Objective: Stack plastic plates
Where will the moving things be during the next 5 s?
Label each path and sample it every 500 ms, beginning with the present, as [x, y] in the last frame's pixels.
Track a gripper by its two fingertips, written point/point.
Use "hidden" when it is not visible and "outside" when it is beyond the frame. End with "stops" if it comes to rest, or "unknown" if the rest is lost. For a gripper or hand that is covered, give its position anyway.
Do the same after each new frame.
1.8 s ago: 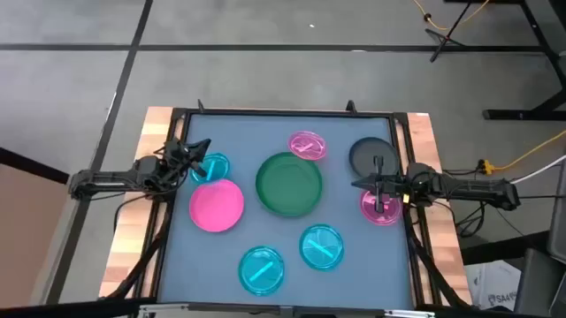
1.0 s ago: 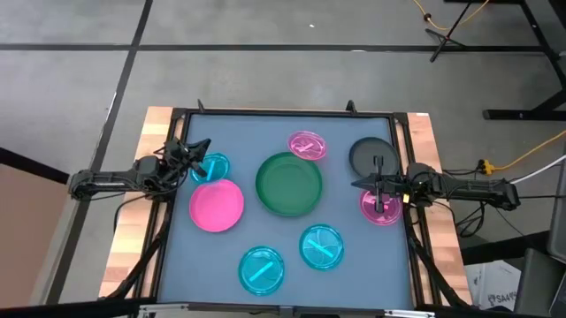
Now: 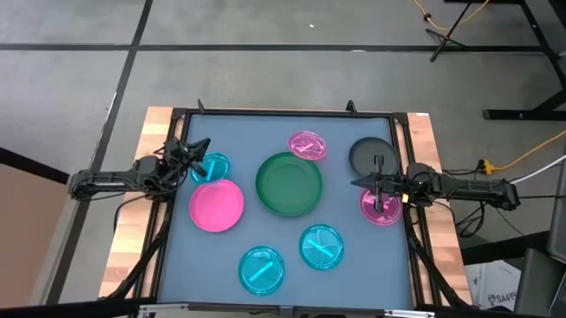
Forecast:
opaque pink plate: [217, 205] [217, 205] [217, 205] [217, 205] [217, 205] [217, 205] [217, 205] [217, 205] [220, 208] [225, 215] [236, 217]
robot's left gripper: [210, 139]/[210, 139] [212, 141]/[212, 141] [216, 146]/[218, 153] [218, 141]/[220, 149] [231, 151]/[235, 160] [246, 177]/[246, 188] [242, 179]/[241, 189] [236, 180]/[234, 188] [235, 185]/[233, 190] [235, 192]/[235, 193] [238, 198]/[238, 199]

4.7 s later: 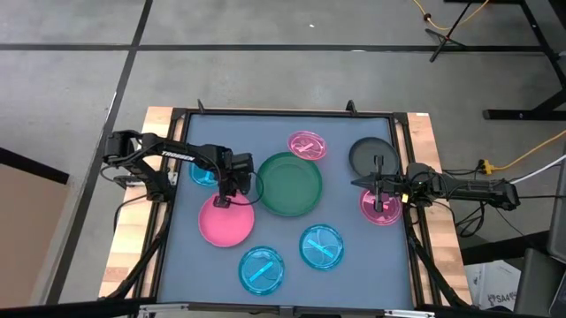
opaque pink plate: [226, 219] [242, 215] [258, 212] [273, 198] [289, 181] stops
robot's left gripper: [236, 195]/[235, 196] [244, 197]/[243, 197] [258, 186]/[258, 186] [274, 162]/[274, 162] [275, 160]/[275, 161] [272, 162]/[272, 163] [272, 162]/[273, 163] [271, 162]/[273, 163] [276, 159]/[278, 161] [276, 162]/[278, 164] [277, 165]/[279, 167]
robot's right gripper: [351, 183]/[351, 183] [351, 183]/[351, 183] [351, 183]/[351, 183] [351, 183]/[351, 183] [351, 183]/[351, 183] [351, 183]/[351, 183] [351, 182]/[351, 182] [351, 181]/[351, 181] [353, 171]/[354, 166] [361, 159]/[364, 151] [366, 155]/[369, 146]

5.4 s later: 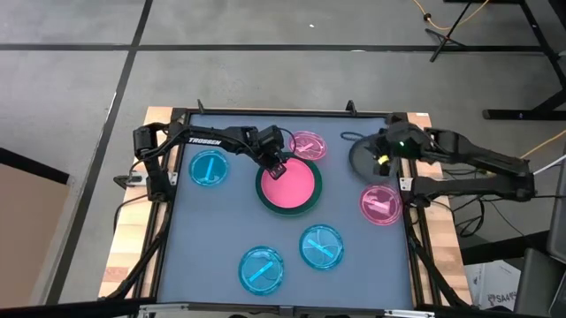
dark gray plate: [374, 160] [374, 160] [374, 160] [374, 160] [374, 160] [373, 160] [372, 158] [370, 156] [363, 148] [341, 161] [309, 170]
robot's left gripper: [277, 164]/[279, 167] [277, 164]/[279, 167] [277, 165]/[279, 167] [278, 169]/[280, 171] [280, 171]/[281, 173] [281, 170]/[282, 173] [281, 170]/[282, 173] [280, 167]/[282, 169] [277, 159]/[278, 162] [263, 147]/[264, 150] [254, 141]/[255, 144]
robot's right gripper: [364, 146]/[366, 138] [365, 137]/[366, 130] [370, 140]/[369, 134] [366, 141]/[364, 135] [363, 141]/[361, 135] [362, 144]/[361, 139] [361, 141]/[361, 140] [364, 139]/[364, 139] [358, 126]/[358, 126] [337, 137]/[337, 137] [309, 143]/[309, 143]

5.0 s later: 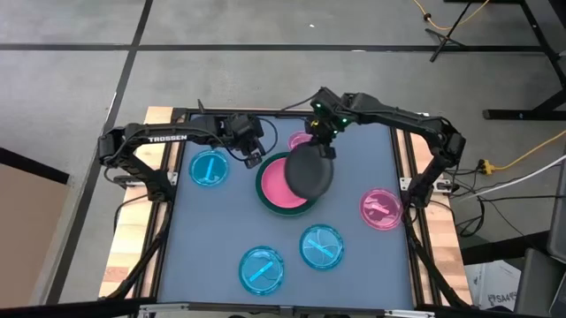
dark gray plate: [309, 170] [290, 178] [290, 178] [290, 179] [290, 181] stops
robot's right gripper: [309, 143]/[309, 143] [293, 151]/[293, 151] [292, 154]/[292, 154] [293, 154]/[293, 154] [293, 155]/[293, 155] [292, 157]/[292, 157] [292, 158]/[292, 156] [293, 158]/[293, 155] [304, 155]/[303, 152] [324, 149]/[322, 146] [327, 143]/[326, 140]

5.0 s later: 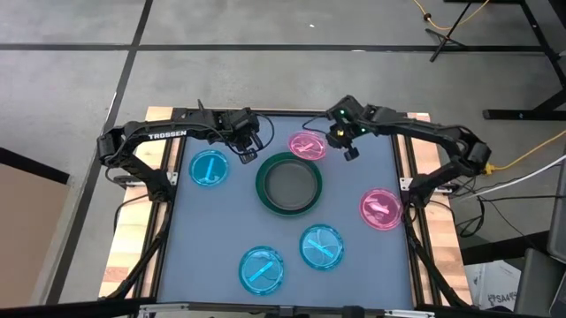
translucent pink plate: [307, 146] [307, 146] [307, 146] [307, 146] [307, 146] [307, 146] [307, 146] [306, 145] [306, 144] [302, 143] [291, 141]
robot's right gripper: [327, 143]/[326, 140] [329, 154]/[327, 150] [327, 155]/[326, 152] [324, 156]/[323, 152] [321, 160]/[319, 157] [319, 158]/[318, 155] [320, 157]/[319, 154] [319, 155]/[317, 152] [319, 158]/[318, 156] [319, 156]/[319, 155] [310, 144]/[310, 144]

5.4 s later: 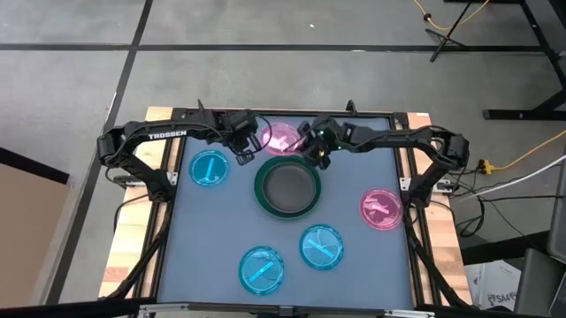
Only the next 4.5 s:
translucent pink plate: [281, 139] [283, 165] [284, 186] stops
robot's left gripper: [243, 140]/[245, 143] [238, 142]/[240, 145] [238, 142]/[240, 145] [238, 142]/[240, 145] [238, 142]/[240, 145] [238, 142]/[240, 145] [238, 143]/[240, 146] [235, 138]/[236, 141] [223, 129]/[224, 132] [207, 139]/[208, 142]
robot's right gripper: [296, 150]/[296, 150] [298, 179]/[298, 179] [302, 191]/[302, 191] [304, 190]/[304, 190] [305, 191]/[303, 190] [306, 191]/[303, 190] [309, 189]/[307, 187] [311, 187]/[309, 185] stops

